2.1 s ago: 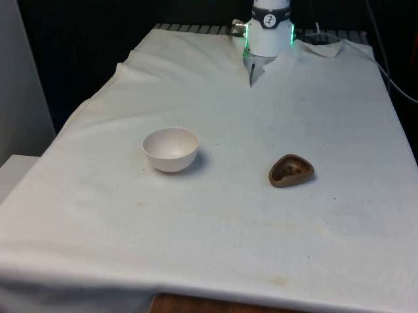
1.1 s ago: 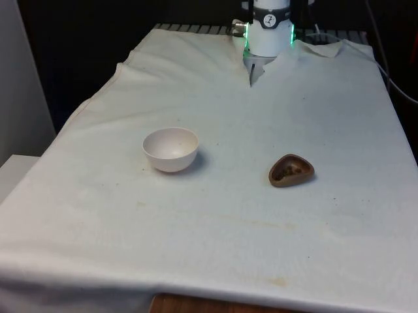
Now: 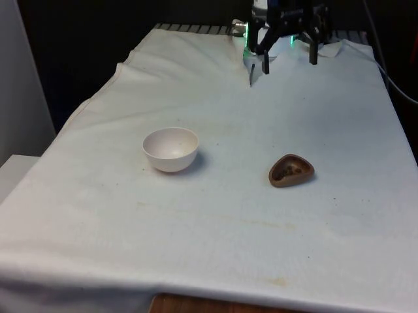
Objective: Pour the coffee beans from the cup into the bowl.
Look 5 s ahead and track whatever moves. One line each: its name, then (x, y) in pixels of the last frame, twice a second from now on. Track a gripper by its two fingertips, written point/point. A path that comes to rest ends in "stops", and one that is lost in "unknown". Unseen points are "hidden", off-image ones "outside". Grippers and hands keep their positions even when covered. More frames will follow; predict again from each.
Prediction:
black robot gripper: (266, 74)/(313, 64) (284, 97)/(330, 87) (293, 104)/(336, 98) (299, 118)/(342, 113) (303, 139)/(344, 133) (298, 153)/(338, 146) (292, 158)/(331, 150) (289, 162)/(326, 154) (290, 168)/(326, 159) (292, 169)/(326, 161) (297, 169)/(319, 163)

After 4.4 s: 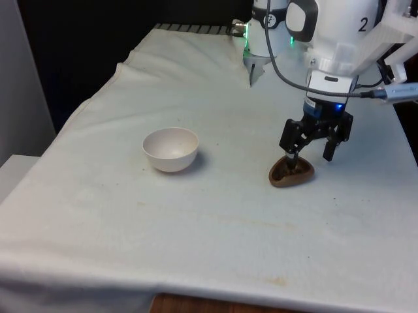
brown wooden cup: (291, 171) (291, 170) (291, 169) (289, 164) (286, 158) (283, 152) (278, 137) (275, 118) (273, 97) (264, 84) (252, 81)
dark coffee beans: (287, 173) (287, 172) (287, 172) (285, 168) (281, 161) (278, 155) hidden hidden hidden hidden hidden
black robot gripper: (291, 169)/(327, 160) (296, 169)/(320, 163) (301, 169)/(314, 165) (301, 165)/(309, 163) (299, 159)/(307, 158) (296, 153)/(304, 153) (293, 138)/(301, 139) (291, 119)/(301, 120) (289, 97)/(300, 100) (282, 83)/(293, 88) (270, 79)/(280, 85)

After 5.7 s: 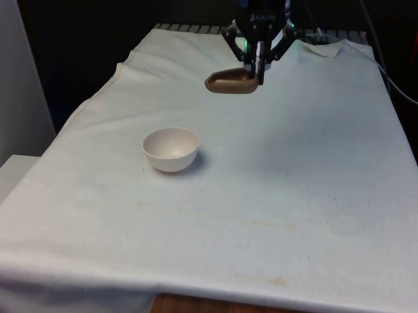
brown wooden cup: (232, 81) (210, 84) (195, 88) (185, 93) (174, 98) (174, 102) (176, 106) (177, 109) (174, 113) (175, 113) (178, 112)
black robot gripper: (251, 78)/(261, 85) (230, 81)/(239, 88) (214, 84)/(223, 90) (202, 88)/(213, 93) (191, 91)/(202, 96) (189, 95)/(201, 99) (190, 98)/(201, 102) (189, 101)/(201, 104) (185, 103)/(197, 105) (185, 100)/(197, 102) (187, 98)/(198, 100)

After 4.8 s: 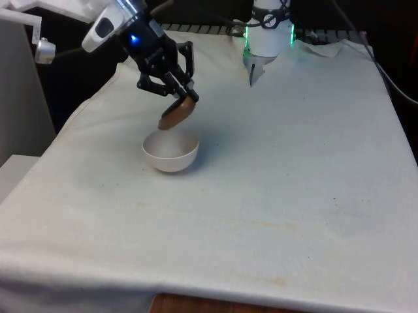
brown wooden cup: (177, 112) (180, 112) (185, 113) (185, 119) (176, 119) (178, 119) (174, 121) (176, 118) (178, 112) (179, 108) (177, 101)
black robot gripper: (186, 99)/(198, 101) (187, 96)/(199, 97) (191, 97)/(202, 96) (191, 103)/(202, 102) (184, 104)/(193, 102) (185, 104)/(194, 101) (181, 107)/(189, 103) (181, 103)/(189, 98) (182, 96)/(189, 91) (182, 90)/(188, 85) (179, 82)/(185, 78)

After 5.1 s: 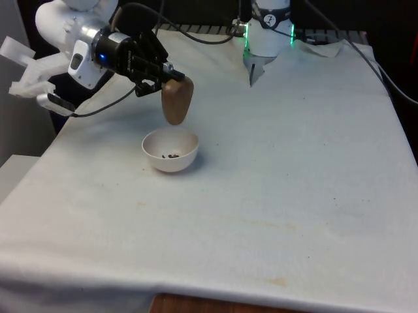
brown wooden cup: (177, 100) (176, 91) (176, 90) (176, 89) (183, 82) (192, 71) (202, 61) (211, 53) (224, 48) (236, 46) (244, 47)
black robot gripper: (178, 81)/(185, 76) (175, 70)/(182, 66) (176, 69)/(182, 64) (176, 67)/(183, 63) (183, 61)/(189, 56) (193, 49)/(200, 44) (202, 37)/(210, 31) (213, 30)/(221, 25) (227, 25)/(236, 19) (240, 24)/(249, 17) (248, 27)/(258, 19)

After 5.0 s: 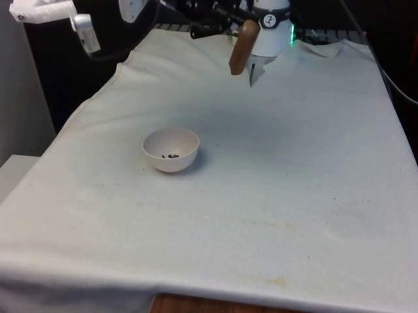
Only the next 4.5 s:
brown wooden cup: (244, 47) (248, 52) (255, 57) (261, 62) (268, 67) (273, 77) (278, 87) (282, 96) (283, 103) (277, 109)
black robot gripper: (248, 27)/(258, 19) (252, 31)/(263, 25) (260, 38)/(271, 33) (268, 44)/(280, 40) (276, 51)/(289, 48) (281, 62)/(295, 59) (286, 73)/(301, 71) (291, 83)/(306, 84) (292, 91)/(307, 93) (286, 98)/(301, 99)

